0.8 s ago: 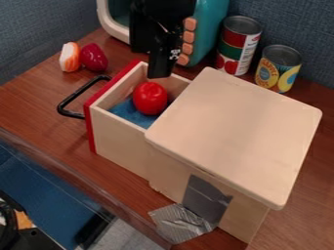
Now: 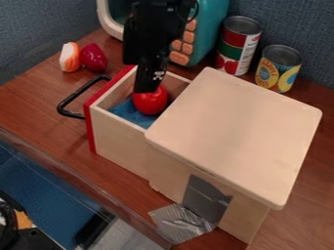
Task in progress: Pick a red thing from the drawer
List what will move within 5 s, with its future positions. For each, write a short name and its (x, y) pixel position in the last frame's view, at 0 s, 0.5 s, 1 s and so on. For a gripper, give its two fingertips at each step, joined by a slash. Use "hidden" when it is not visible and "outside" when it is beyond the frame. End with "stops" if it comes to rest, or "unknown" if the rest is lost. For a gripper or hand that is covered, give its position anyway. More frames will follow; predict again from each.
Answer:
red toy tomato: (150, 98) (150, 98) (151, 99) (150, 100) (149, 103) (147, 104) (146, 99) (127, 47) (120, 27) (130, 54) (134, 66)
black robot gripper: (145, 92)/(131, 64) (143, 98)/(131, 70) (141, 105)/(131, 76) (142, 112)/(132, 83) (145, 119)/(134, 91) (148, 125)/(135, 97) (148, 121)/(133, 91) (132, 68)/(115, 44) (127, 44)/(109, 27) (138, 63)/(118, 53) (140, 66)/(122, 56)

